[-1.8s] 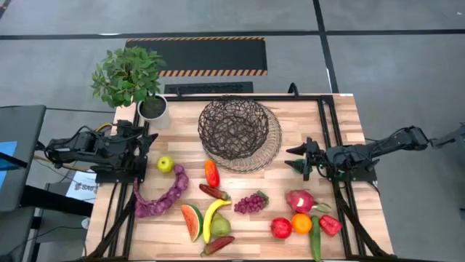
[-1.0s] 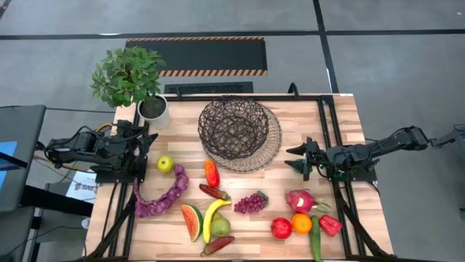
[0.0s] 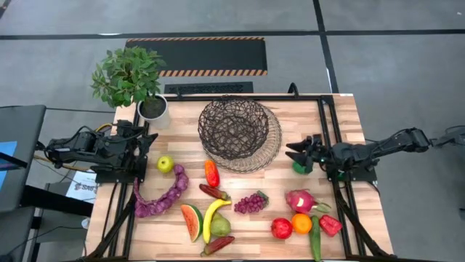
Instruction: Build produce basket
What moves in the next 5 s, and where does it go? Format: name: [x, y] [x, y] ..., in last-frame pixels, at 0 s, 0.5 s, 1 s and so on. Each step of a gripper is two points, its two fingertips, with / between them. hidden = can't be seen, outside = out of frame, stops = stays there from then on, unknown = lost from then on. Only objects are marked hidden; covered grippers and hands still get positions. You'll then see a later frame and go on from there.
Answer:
robot's left gripper: [148, 129]/[158, 134] [149, 129]/[159, 134] [155, 131]/[143, 146] [165, 127]/[161, 139] [184, 131]/[185, 148] [183, 127]/[189, 141] [185, 146]/[186, 162] [186, 153]/[186, 170] stops
robot's right gripper: [285, 152]/[286, 144] [286, 148]/[287, 142] [287, 146]/[287, 140] [289, 144]/[289, 136] [287, 130]/[293, 120] [286, 125]/[295, 116] [273, 152]/[281, 144] [265, 162]/[270, 153] [267, 156]/[273, 147] stops

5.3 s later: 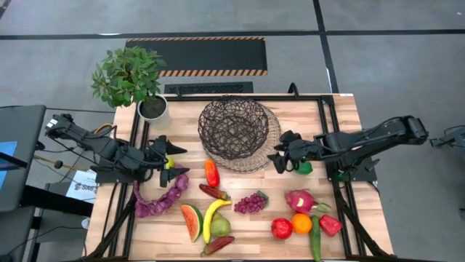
green lime: [302, 167] [302, 167] hidden hidden hidden hidden hidden [280, 151] [261, 158] [255, 165] [249, 146]
robot's right gripper: [266, 157]/[273, 148] [264, 157]/[271, 147] [285, 154]/[295, 145] [303, 167]/[311, 156] [303, 170]/[311, 157] [301, 170]/[309, 158] [300, 166]/[306, 158] [279, 156]/[285, 147] [257, 170]/[255, 155] [257, 166]/[254, 151] [242, 125]/[248, 117]

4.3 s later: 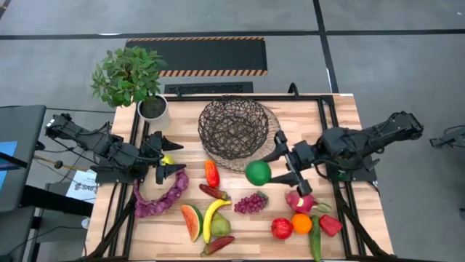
green lime: [258, 172] [252, 153] [246, 134] [242, 126] stops
pink dragon fruit: [303, 201] [303, 201] [303, 201] [303, 201] [303, 201] [303, 201] hidden hidden hidden [299, 198] [293, 191]
robot's right gripper: [265, 182]/[258, 166] [243, 129]/[248, 119] [241, 128]/[247, 121] [243, 131]/[249, 123] [243, 132]/[251, 120] [264, 136]/[273, 122] [289, 188]/[298, 172] [296, 203]/[303, 188] [300, 207]/[306, 192] [298, 205]/[303, 190] [298, 196]/[301, 191]

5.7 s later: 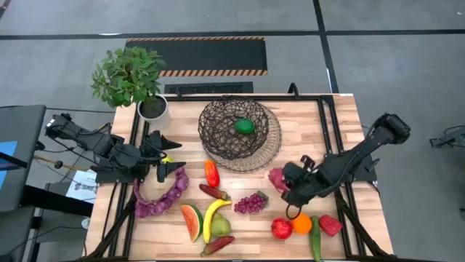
pink dragon fruit: [284, 181] [271, 169] [259, 158] [250, 150] [244, 146] [238, 142] [235, 140] stops
robot's right gripper: [283, 177]/[285, 173] [274, 168]/[275, 162] [271, 168]/[271, 161] [239, 136]/[240, 131] [233, 143]/[234, 138] [238, 141]/[239, 135] [241, 144]/[243, 132] [245, 148]/[248, 136] [270, 200]/[273, 188] [282, 228]/[286, 214] [284, 240]/[288, 218]

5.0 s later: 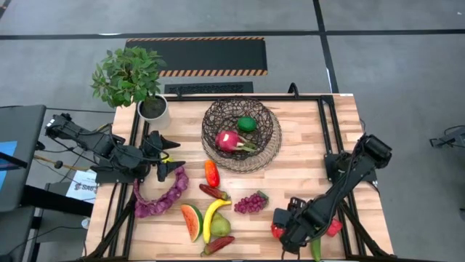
red pomegranate: [281, 228] [281, 228] [278, 225] [269, 212] [258, 190] [247, 167] [244, 127] [251, 132] stops
robot's right gripper: [284, 240]/[288, 218] [281, 240]/[284, 219] [277, 232]/[280, 216] [261, 222]/[264, 206] [267, 228]/[260, 204] [256, 189]/[253, 164] [248, 129]/[256, 116] [251, 139]/[258, 128] [251, 141]/[260, 126] [254, 144]/[262, 128] [289, 176]/[300, 160]

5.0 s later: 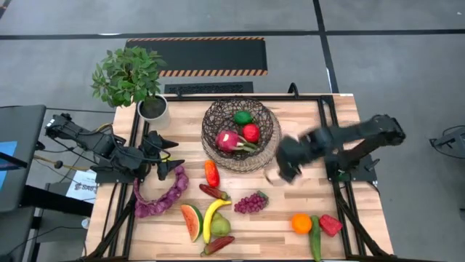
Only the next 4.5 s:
orange: [302, 223] [302, 223] [302, 223] [302, 223] [302, 220] [289, 214] [263, 212] [260, 224] [245, 169] [229, 117]
robot's right gripper: [289, 176]/[300, 160] [301, 227]/[312, 210] [298, 231]/[308, 213] [299, 227]/[309, 211] [299, 222]/[307, 209] [284, 219]/[291, 206] [257, 220]/[259, 202] [274, 244]/[262, 220] [245, 183]/[243, 161] [222, 114]/[229, 105]

